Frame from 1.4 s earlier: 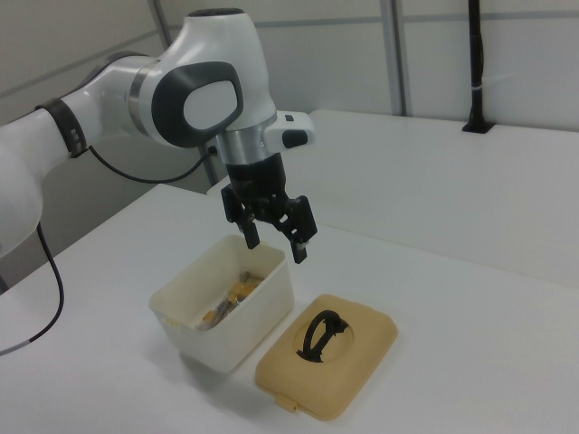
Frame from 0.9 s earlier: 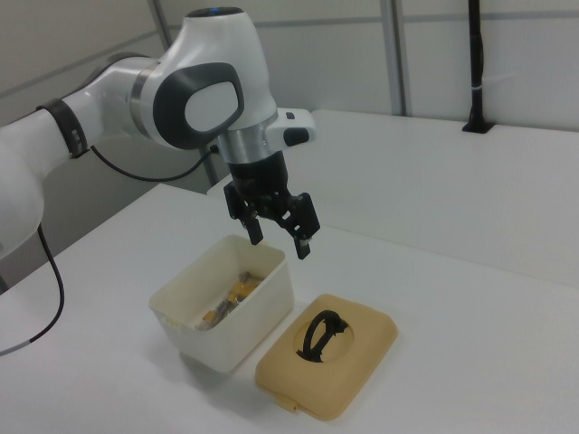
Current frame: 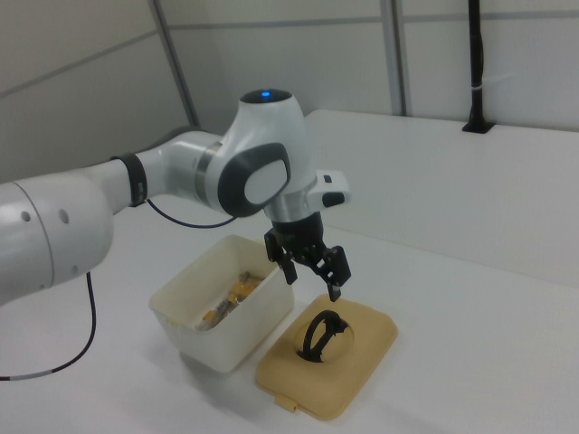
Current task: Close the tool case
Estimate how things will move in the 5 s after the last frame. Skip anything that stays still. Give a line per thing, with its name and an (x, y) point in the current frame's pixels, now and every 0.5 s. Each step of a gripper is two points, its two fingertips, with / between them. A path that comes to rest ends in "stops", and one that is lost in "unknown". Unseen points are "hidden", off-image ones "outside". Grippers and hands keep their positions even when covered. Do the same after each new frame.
tan lid with black handle: (327, 355) (327, 355) (327, 355) (327, 354) (328, 351) (329, 349) (323, 325) (311, 301) (283, 286) (244, 277) (230, 278)
gripper: (335, 298)/(295, 283) (331, 311)/(293, 296) (338, 325)/(301, 311) (338, 335)/(306, 323) (322, 335)/(312, 331) (320, 328)/(315, 327) (317, 304)/(313, 302) (301, 278)/(297, 276) (272, 262)/(268, 261) (231, 254)/(227, 253) (212, 262)/(209, 261)

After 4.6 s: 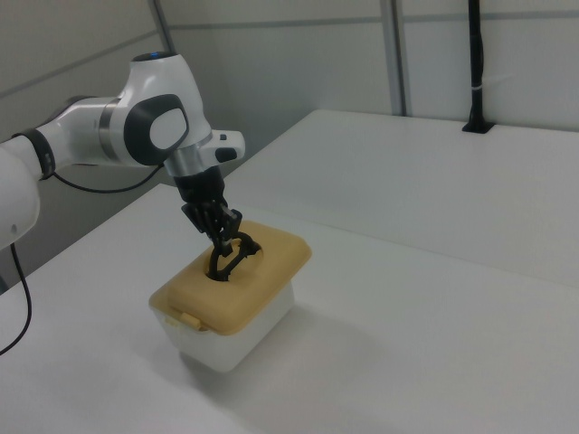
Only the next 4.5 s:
tan lid with black handle: (239, 276) (228, 278) (217, 280) stops
gripper: (227, 254)/(224, 253) (211, 261)/(208, 260) (207, 259)/(203, 258) (214, 263)/(196, 257) (214, 245)/(184, 235) (219, 232)/(186, 221) (264, 246)/(229, 232) (296, 261)/(260, 243) (302, 265)/(265, 247) (305, 274)/(268, 255)

